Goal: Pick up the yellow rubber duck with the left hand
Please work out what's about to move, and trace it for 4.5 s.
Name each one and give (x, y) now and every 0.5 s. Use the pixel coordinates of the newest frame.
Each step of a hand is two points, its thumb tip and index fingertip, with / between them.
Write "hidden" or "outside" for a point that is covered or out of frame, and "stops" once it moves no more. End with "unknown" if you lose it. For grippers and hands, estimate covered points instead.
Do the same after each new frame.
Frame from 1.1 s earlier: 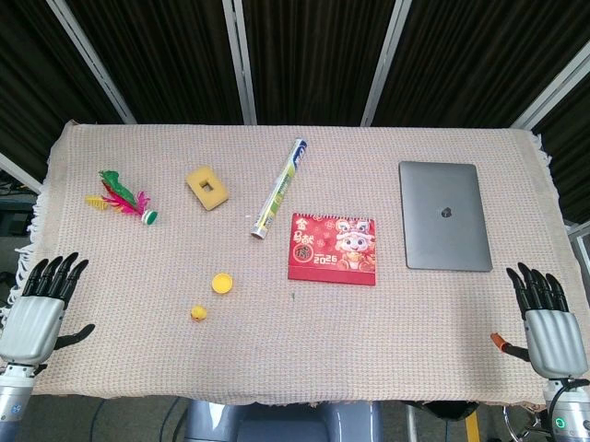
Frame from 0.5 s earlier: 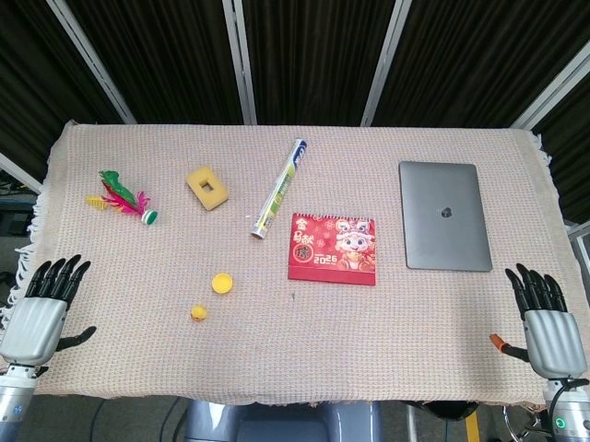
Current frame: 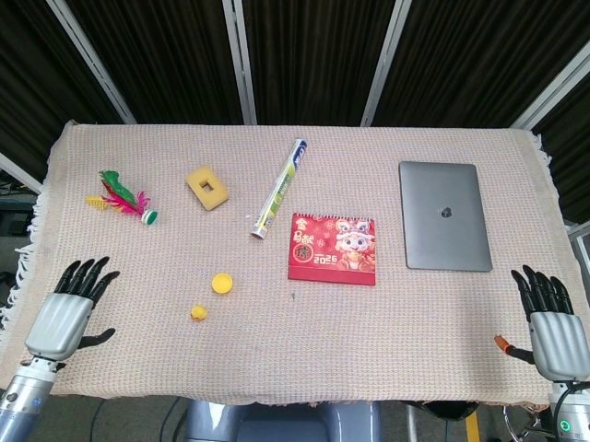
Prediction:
yellow rubber duck: (198, 313) (198, 313) (198, 313) (198, 313) (202, 304) (208, 289) (219, 284) stops
left robot hand: (113, 330)/(119, 273) (155, 329)/(162, 296) (181, 328)/(189, 299) (191, 324)/(197, 302) (198, 313)/(204, 295) (205, 298)/(209, 281) (217, 292)/(220, 275) (218, 289)/(226, 266) (169, 306)/(172, 264) (120, 323)/(118, 261)

